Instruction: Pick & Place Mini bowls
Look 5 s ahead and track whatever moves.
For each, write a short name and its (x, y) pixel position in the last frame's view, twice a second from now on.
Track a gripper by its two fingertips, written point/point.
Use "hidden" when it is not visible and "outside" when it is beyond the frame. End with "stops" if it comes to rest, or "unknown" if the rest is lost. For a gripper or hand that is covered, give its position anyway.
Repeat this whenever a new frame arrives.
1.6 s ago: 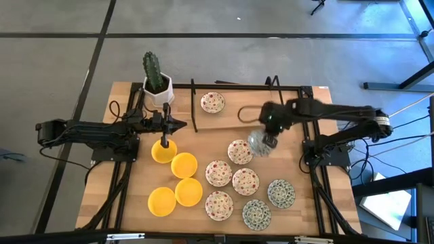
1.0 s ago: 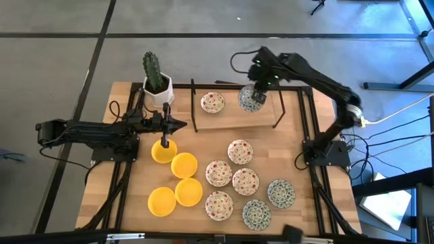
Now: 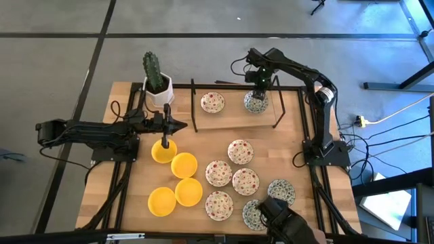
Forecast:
robot's left gripper: (188, 124)/(188, 125) (188, 124)/(188, 124) (188, 124)/(188, 124) (188, 127)/(188, 128) (188, 127)/(188, 127) (188, 125)/(188, 125) (188, 123)/(188, 123) (188, 123)/(188, 123) (188, 123)/(188, 123) (183, 123)/(183, 124) (158, 139)/(161, 145)
robot's right gripper: (258, 93)/(258, 93) (259, 94)/(260, 89) (241, 83)/(242, 78) (247, 123)/(247, 123) (258, 153)/(258, 153) stops

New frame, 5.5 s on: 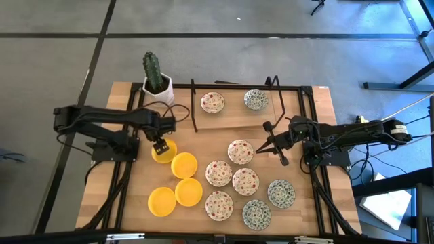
yellow mini bowl: (164, 150) (164, 148) (164, 146) (184, 133) (215, 120) (233, 119) (235, 117) stops
robot's left gripper: (156, 137)/(161, 145) (160, 137)/(165, 145) (161, 139)/(161, 140) (178, 123)/(178, 123) (219, 105)/(219, 105) (233, 108)/(233, 108) (233, 104)/(233, 105) (234, 106)/(234, 107) (234, 98)/(235, 104) (215, 129)/(214, 134) (186, 135)/(186, 135)

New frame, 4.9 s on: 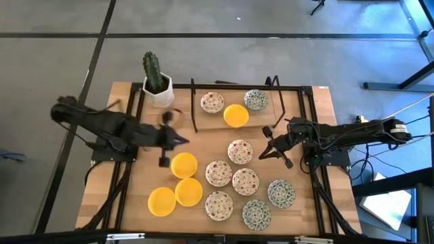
robot's left gripper: (189, 139)/(189, 139) (181, 136)/(181, 136) (177, 127)/(177, 127) (178, 126)/(178, 126) (178, 139)/(178, 139) (171, 143)/(171, 143) (169, 145)/(169, 145) (167, 149)/(167, 149) (167, 140)/(167, 140) (167, 143)/(167, 143) (168, 137)/(168, 138)
robot's right gripper: (259, 158)/(258, 157) (259, 157)/(258, 157) (258, 155)/(258, 154) (259, 153)/(258, 152) (258, 153)/(258, 152) (257, 155)/(257, 154) (259, 159)/(259, 159) (261, 158)/(261, 158) (263, 149)/(263, 149) (270, 147)/(269, 147) (269, 148)/(269, 147)

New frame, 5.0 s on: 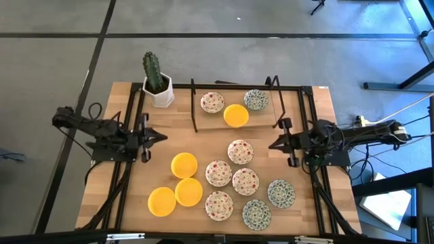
robot's right gripper: (269, 148)/(269, 147) (268, 148)/(268, 148) (269, 148)/(269, 147) (269, 148)/(269, 147) (269, 148)/(269, 147) (269, 148)/(269, 147) (269, 148)/(269, 147) (269, 148)/(269, 147) (268, 148)/(268, 148) (265, 148)/(265, 147) (265, 138)/(265, 138)

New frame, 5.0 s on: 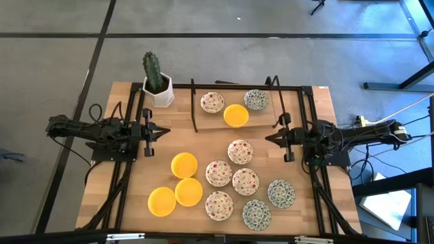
robot's left gripper: (171, 130)/(171, 130) (171, 130)/(171, 130) (169, 123)/(169, 123) (168, 128)/(168, 128) (162, 134)/(162, 134) (168, 121)/(168, 121) (169, 119)/(169, 120) (173, 127)/(173, 127) (172, 125)/(173, 125) (172, 123)/(172, 123) (174, 127)/(174, 128)
robot's right gripper: (265, 138)/(265, 138) (266, 139)/(266, 138) (266, 138)/(266, 137) (266, 136)/(266, 135) (269, 133)/(269, 133) (261, 133)/(261, 132) (259, 120)/(260, 120) (251, 118)/(251, 118) (235, 126)/(236, 122) (219, 143)/(219, 138) (212, 150)/(212, 145)

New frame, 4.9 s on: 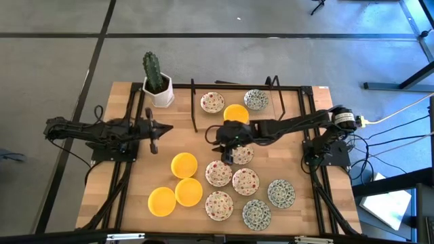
red floral mini bowl: (218, 174) (218, 174) (218, 174) (218, 174) (218, 174) (218, 174) (218, 174) (218, 174) (218, 174) (212, 165) (207, 156)
robot's left gripper: (173, 126)/(173, 127) (173, 124)/(173, 124) (174, 126)/(174, 126) (167, 110)/(167, 110) (168, 110)/(168, 110) (169, 113)/(169, 113) stops
robot's right gripper: (212, 149)/(212, 144) (209, 145)/(210, 140) (209, 148)/(209, 143) (211, 141)/(211, 136) (215, 152)/(215, 147) (214, 160)/(213, 154) (216, 165)/(215, 159) (216, 164)/(215, 156) (215, 164)/(215, 157) (213, 158)/(213, 157) (204, 146)/(204, 146)

